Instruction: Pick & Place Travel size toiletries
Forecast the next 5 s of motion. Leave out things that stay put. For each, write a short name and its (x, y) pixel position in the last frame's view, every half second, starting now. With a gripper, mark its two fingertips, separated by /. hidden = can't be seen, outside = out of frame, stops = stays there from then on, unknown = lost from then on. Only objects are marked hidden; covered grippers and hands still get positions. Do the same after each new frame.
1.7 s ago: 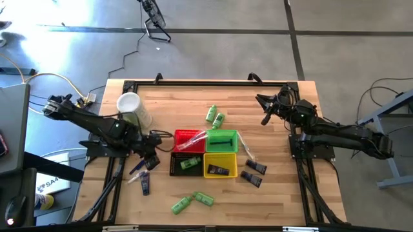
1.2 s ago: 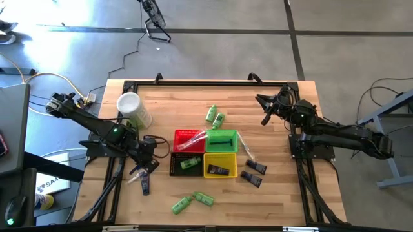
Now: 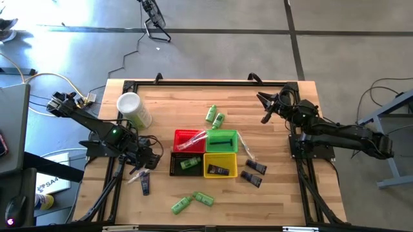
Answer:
robot's left gripper: (143, 166)/(154, 169) (143, 166)/(154, 168) (145, 169)/(157, 169) (143, 185)/(156, 187) (140, 190)/(153, 190) (139, 190)/(152, 191) (142, 190)/(154, 192) (142, 191)/(154, 193) (142, 191)/(154, 193) (144, 192)/(153, 193) (146, 192)/(151, 193)
robot's right gripper: (257, 94)/(258, 93) (256, 96)/(257, 95) (256, 98)/(257, 97) (252, 105)/(253, 103) stops

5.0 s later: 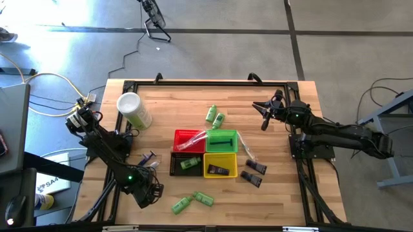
dark blue toiletry tube: hidden hidden hidden hidden (181, 175) (191, 155) (201, 127) (201, 117) (200, 113) stops
robot's left gripper: (146, 192)/(151, 193) (146, 193)/(152, 194) (149, 197)/(154, 199) (154, 204)/(157, 208) (168, 193)/(171, 197) (183, 162)/(185, 167) (194, 134)/(196, 140) (195, 121)/(198, 127) (192, 115)/(196, 120) stops
robot's right gripper: (252, 104)/(253, 103) (252, 104)/(253, 103) (252, 105)/(253, 103) (252, 105)/(253, 103) (251, 107)/(251, 106) (251, 107)/(251, 106) (250, 112)/(250, 111) (245, 116)/(245, 115) (231, 118)/(231, 118) (217, 120)/(219, 116) (208, 117)/(210, 111)

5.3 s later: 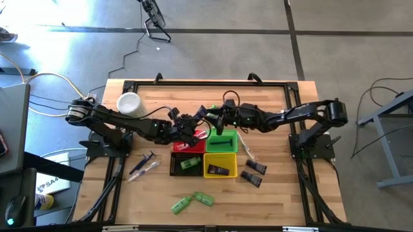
dark blue toiletry tube: (200, 114) (201, 115) (201, 115) (201, 115) (202, 114) (210, 121) (225, 137) (228, 150) (228, 160) (227, 161) (223, 161)
robot's right gripper: (204, 116)/(207, 111) (204, 113)/(205, 111) (204, 112)/(205, 111) (204, 111)/(205, 111) (204, 112)/(204, 112) (213, 114)/(213, 114) (226, 132)/(226, 131) (229, 152)/(229, 152) (226, 158)/(226, 158) (225, 161)/(225, 161) (224, 164)/(220, 156)

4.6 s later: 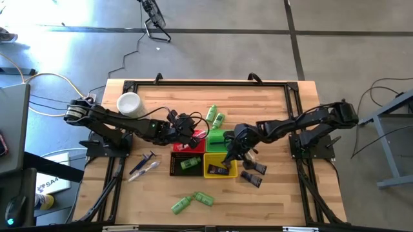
robot's left gripper: (195, 122)/(197, 124) (195, 122)/(197, 124) (195, 122)/(197, 124) (196, 124)/(198, 127) (197, 125)/(199, 127) (197, 124)/(199, 127) (192, 136)/(193, 139) (180, 151)/(181, 154) (160, 158)/(161, 161) (148, 162)/(149, 165) (151, 169)/(152, 172)
robot's right gripper: (225, 162)/(225, 161) (223, 164)/(218, 156) (227, 152)/(225, 148) (237, 144)/(237, 144) (239, 139)/(239, 139) (239, 132)/(239, 132) (239, 126)/(239, 125) (238, 123)/(238, 123) stops

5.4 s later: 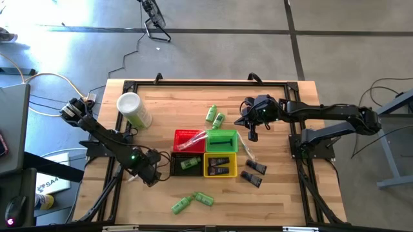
plastic-wrapped toothbrush: (144, 171) (144, 171) (144, 171) (144, 171) (144, 171) (144, 172) (144, 175) hidden (165, 148) (181, 144) (192, 141)
robot's left gripper: (148, 166)/(152, 170) (149, 162)/(155, 170) (151, 161)/(156, 170) (151, 161)/(156, 169) (153, 164)/(156, 168) (154, 166)/(156, 168) (154, 169)/(156, 171) (156, 165)/(157, 167) (171, 142)/(172, 145) (184, 131)/(186, 134) (190, 122)/(191, 124)

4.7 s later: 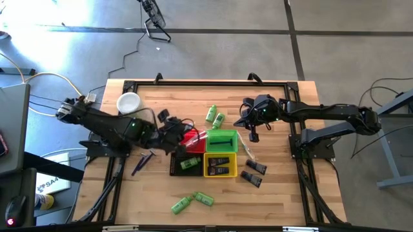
robot's left gripper: (188, 126)/(189, 129) (191, 122)/(193, 125) (196, 124)/(198, 127) (198, 126)/(200, 128) (200, 126)/(202, 128) (202, 129)/(203, 131) (201, 126)/(204, 132) (205, 117)/(209, 124) (207, 119)/(210, 126) (203, 127)/(204, 135) (181, 122)/(182, 130)

